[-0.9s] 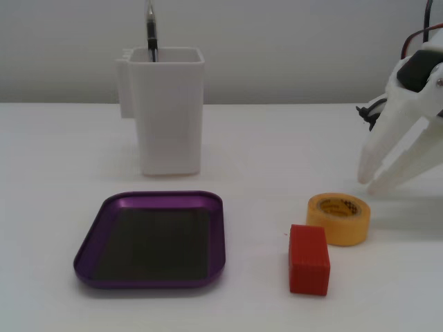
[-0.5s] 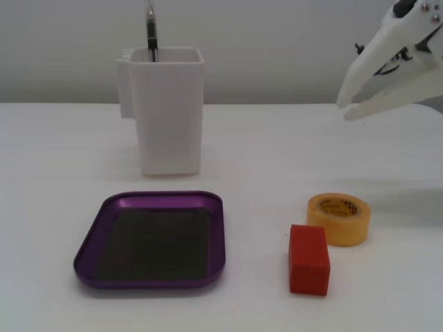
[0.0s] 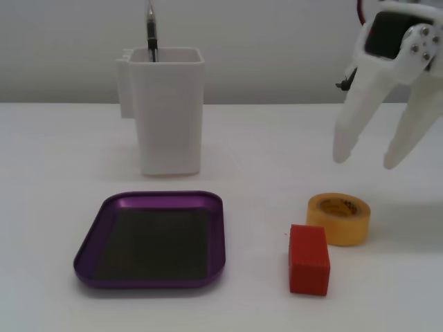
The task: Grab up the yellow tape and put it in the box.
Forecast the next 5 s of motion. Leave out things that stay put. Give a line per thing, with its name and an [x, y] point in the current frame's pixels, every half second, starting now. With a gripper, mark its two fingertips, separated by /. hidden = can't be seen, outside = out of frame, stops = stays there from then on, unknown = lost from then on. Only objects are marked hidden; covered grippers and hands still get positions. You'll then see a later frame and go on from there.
yellow tape roll: [338, 219] [338, 219] [338, 219] [321, 203] [276, 163] [231, 122] [198, 133] [174, 178] [153, 203] [145, 213] [145, 213]
white robot gripper: [339, 161]/[388, 167] [345, 190]/[392, 195] [343, 211]/[389, 213] [321, 206]/[363, 209] [278, 167]/[309, 179] [235, 128]/[255, 149] [205, 140]/[222, 159] [184, 185]/[201, 196] [186, 194]/[207, 204] [192, 133]/[227, 149] [222, 36]/[265, 58]

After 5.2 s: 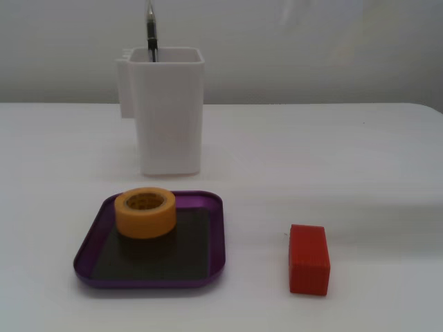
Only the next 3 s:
white robot gripper: [239, 0]/[283, 23] [304, 111]/[344, 129] [346, 178]/[378, 192] [353, 179]/[373, 191] [361, 181]/[368, 189] stops

